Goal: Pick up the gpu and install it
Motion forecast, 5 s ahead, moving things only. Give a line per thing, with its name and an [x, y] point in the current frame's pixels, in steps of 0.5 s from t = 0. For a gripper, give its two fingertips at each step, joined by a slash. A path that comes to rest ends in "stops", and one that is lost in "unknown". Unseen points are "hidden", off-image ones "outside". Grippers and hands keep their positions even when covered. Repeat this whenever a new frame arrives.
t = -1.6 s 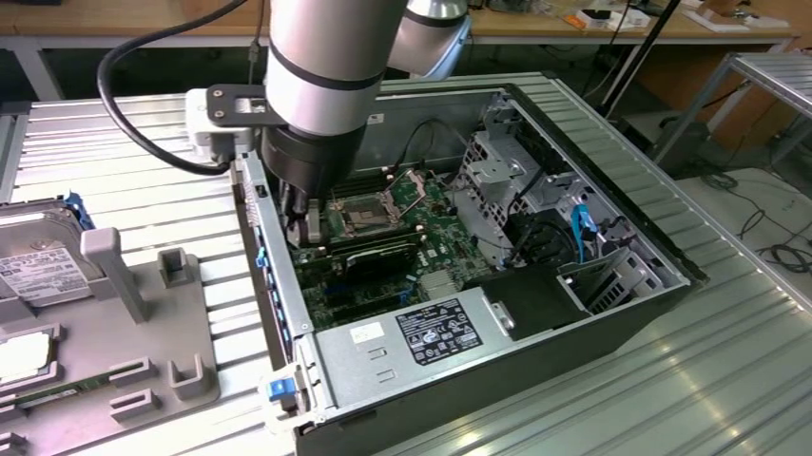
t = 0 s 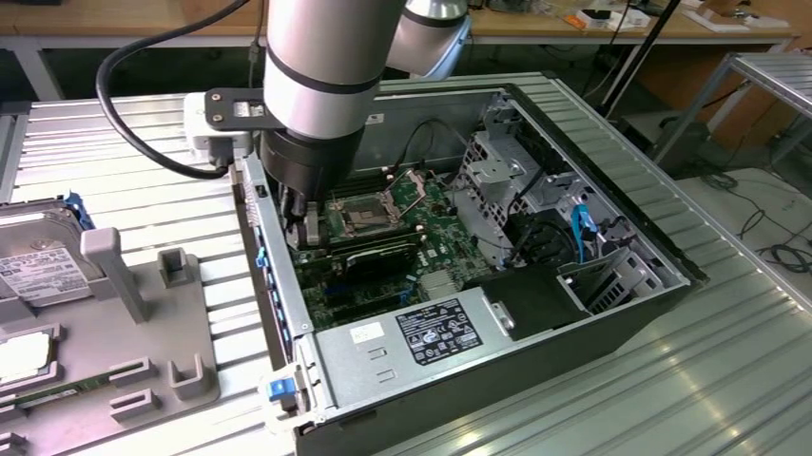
gripper: [291, 238]/[291, 238] [293, 239]/[293, 239] [293, 239]/[293, 240] [299, 237]/[299, 238] [332, 239]/[332, 240] [354, 244]/[354, 244] [363, 248]/[363, 249] [364, 251]/[364, 251] stops

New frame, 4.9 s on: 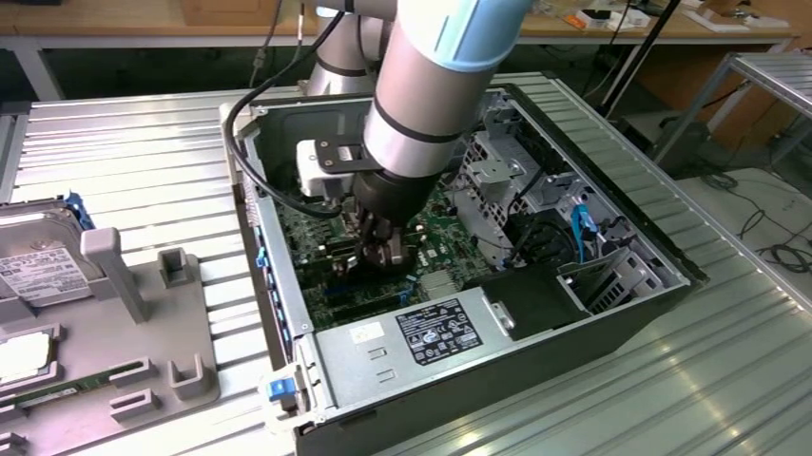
gripper: [362, 257]/[362, 257] [361, 258]/[361, 259] [360, 258]/[360, 258] [359, 252]/[359, 252] [345, 251]/[345, 252] [332, 243]/[332, 243] [313, 232]/[313, 232] [288, 236]/[288, 237] [289, 238]/[290, 239] stops

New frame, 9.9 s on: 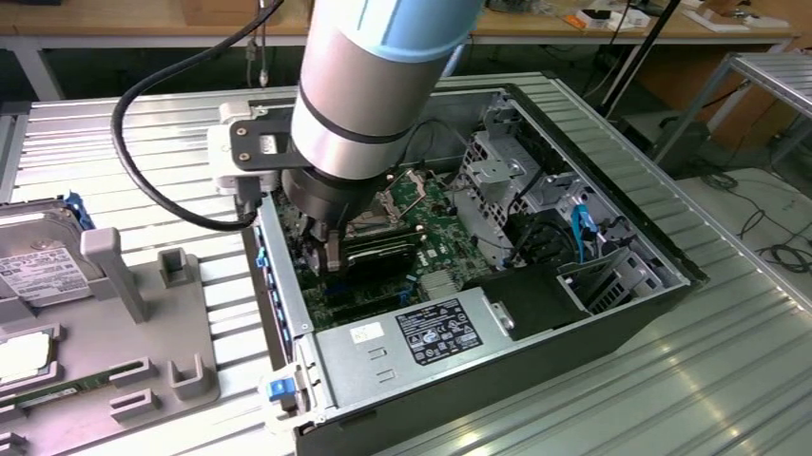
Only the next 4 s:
gripper: [303, 249]/[303, 249] [334, 240]/[334, 241] [359, 233]/[359, 234] [378, 229]/[378, 230] [384, 234]/[384, 234] [384, 242]/[384, 242] stops

